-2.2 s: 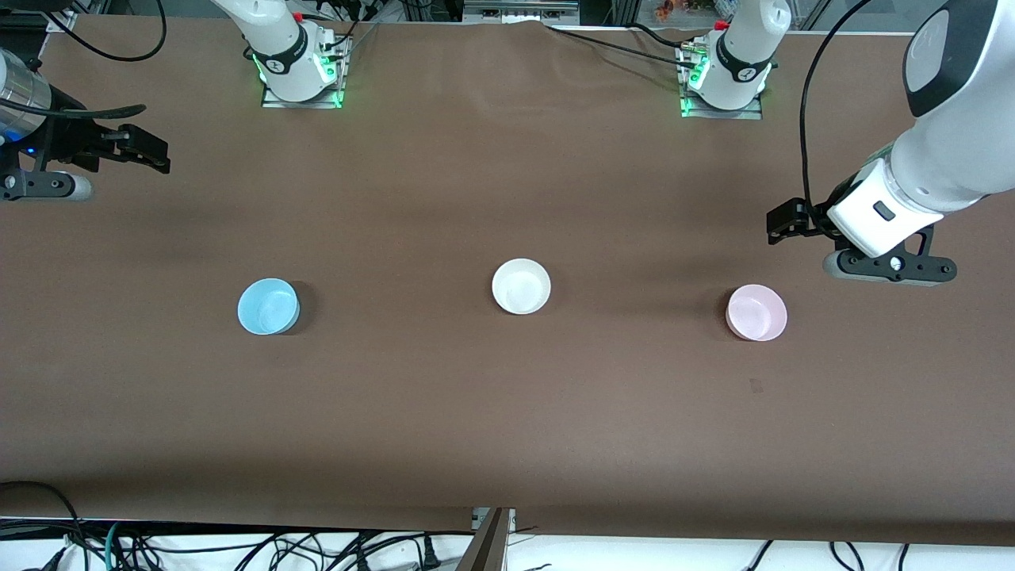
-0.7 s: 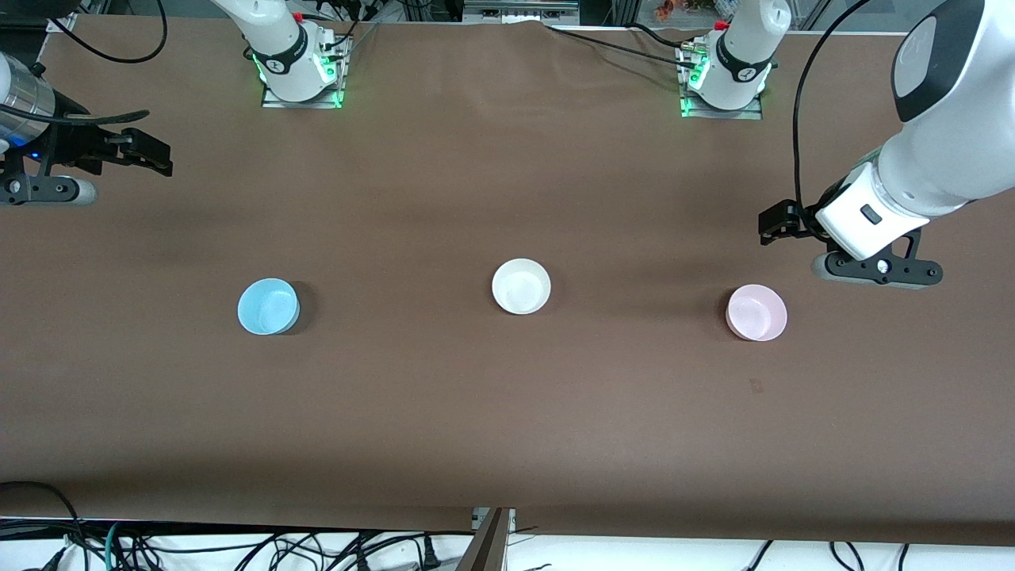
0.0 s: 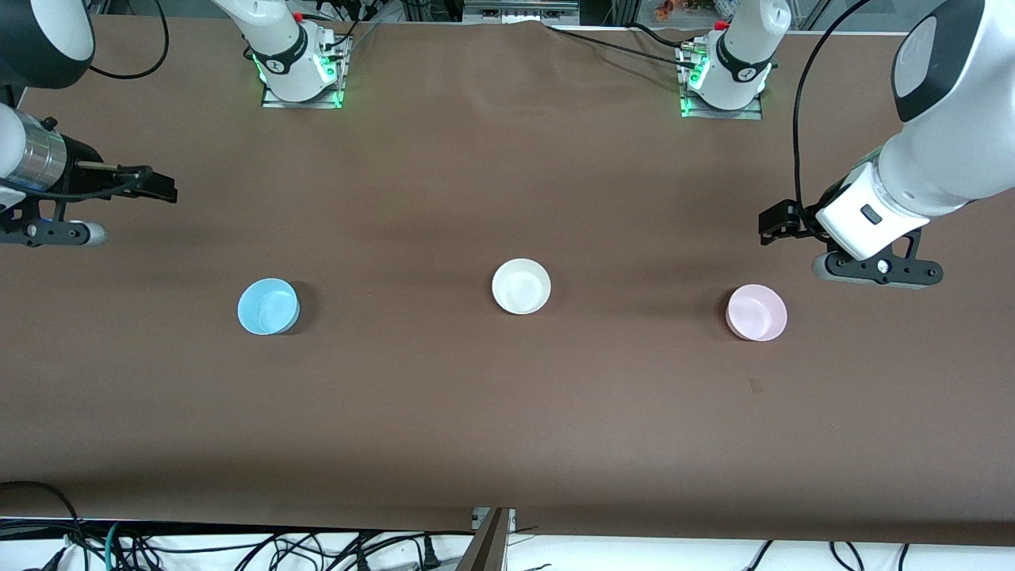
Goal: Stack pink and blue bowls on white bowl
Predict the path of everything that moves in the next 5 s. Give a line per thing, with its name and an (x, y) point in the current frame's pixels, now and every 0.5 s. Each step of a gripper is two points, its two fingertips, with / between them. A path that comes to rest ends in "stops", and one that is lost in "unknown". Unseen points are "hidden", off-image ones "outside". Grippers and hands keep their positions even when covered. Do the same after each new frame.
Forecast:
robot's right gripper: (111, 194)/(171, 197) (114, 216)/(170, 218) (131, 243)/(184, 246) (165, 278)/(213, 280) (185, 291)/(230, 293) (202, 295)/(244, 298) (211, 295)/(252, 297) (214, 293)/(252, 299) (224, 293)/(258, 300) (229, 295)/(256, 300) (233, 295)/(256, 300)

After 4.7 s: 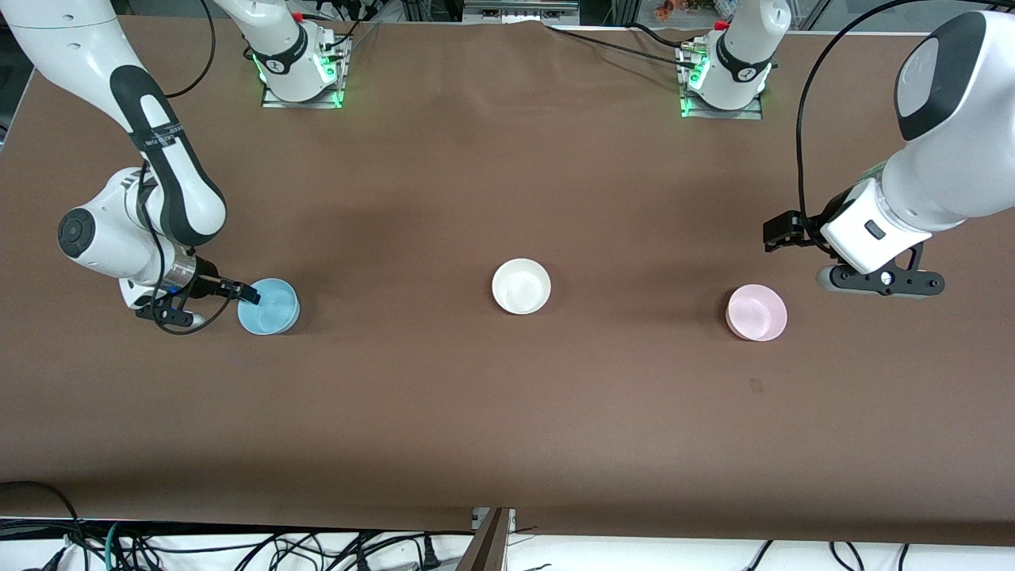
pink bowl: (756, 312) (756, 312) (756, 312) (756, 312) (756, 312) (756, 312) (756, 312) (756, 312) (756, 308) (746, 310) (699, 323)
robot's left gripper: (768, 246)/(828, 251) (768, 247)/(827, 252) (782, 251)/(842, 254) (820, 263)/(877, 260) (805, 326)/(854, 323) (775, 334)/(819, 332) (767, 317)/(808, 315) (764, 305)/(797, 304) (773, 304)/(783, 304) (779, 308)/(780, 308) (722, 319)/(723, 318)
robot's right gripper: (232, 295)/(255, 300) (233, 295)/(256, 300) (235, 296)/(255, 300) (239, 297)/(252, 299) (245, 298)/(248, 299) (247, 298)/(248, 298) (243, 296)/(244, 296) (234, 297)/(235, 297) (230, 298)/(231, 298) (231, 297)/(232, 297) (244, 294)/(245, 294)

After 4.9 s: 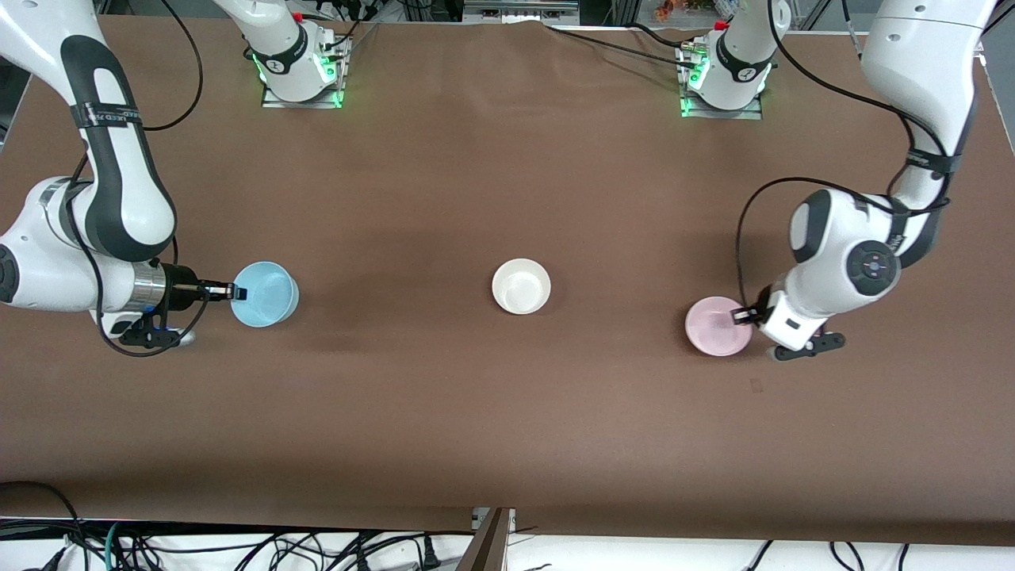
blue bowl: (265, 293) (279, 292) (302, 290) (324, 287) (344, 288) (361, 289) (375, 291) (408, 296) (474, 295) (517, 289) (525, 285)
pink bowl: (718, 327) (642, 313) (571, 287) (526, 271) (521, 274) (523, 280) (524, 285) (523, 285) (523, 285) hidden hidden
robot's left gripper: (742, 320)/(743, 320) (663, 303)/(665, 303) (590, 275)/(591, 275) (542, 256)/(543, 255) (539, 261)/(541, 261) (541, 265)/(542, 264) (542, 271)/(544, 269) (537, 290)/(552, 280) (601, 310)/(626, 294) (739, 316)/(784, 302) (809, 302)/(866, 291)
robot's right gripper: (241, 294)/(242, 294) (254, 293)/(255, 293) (275, 291)/(276, 291) (300, 287)/(301, 287) (314, 285)/(315, 285) (338, 286)/(339, 286) (349, 287)/(350, 287) (377, 289)/(378, 289) (451, 288)/(452, 288) (500, 282)/(501, 282) (502, 280)/(503, 280)

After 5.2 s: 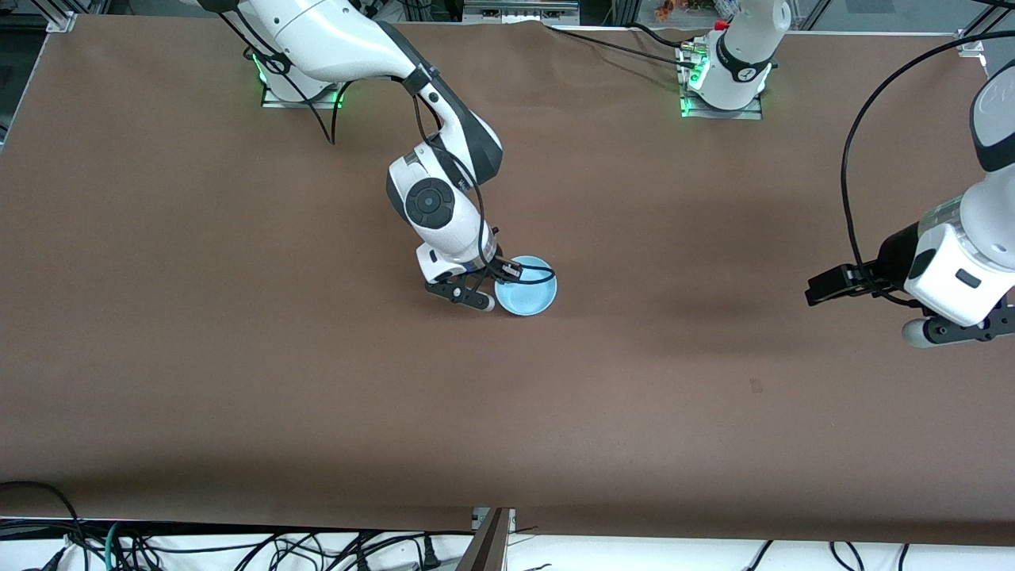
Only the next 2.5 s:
robot's right gripper: (501, 280)/(502, 280) (500, 276)/(501, 276) (487, 273)/(510, 280) (440, 280)/(483, 289) (310, 283)/(361, 279) (198, 242)/(255, 237)

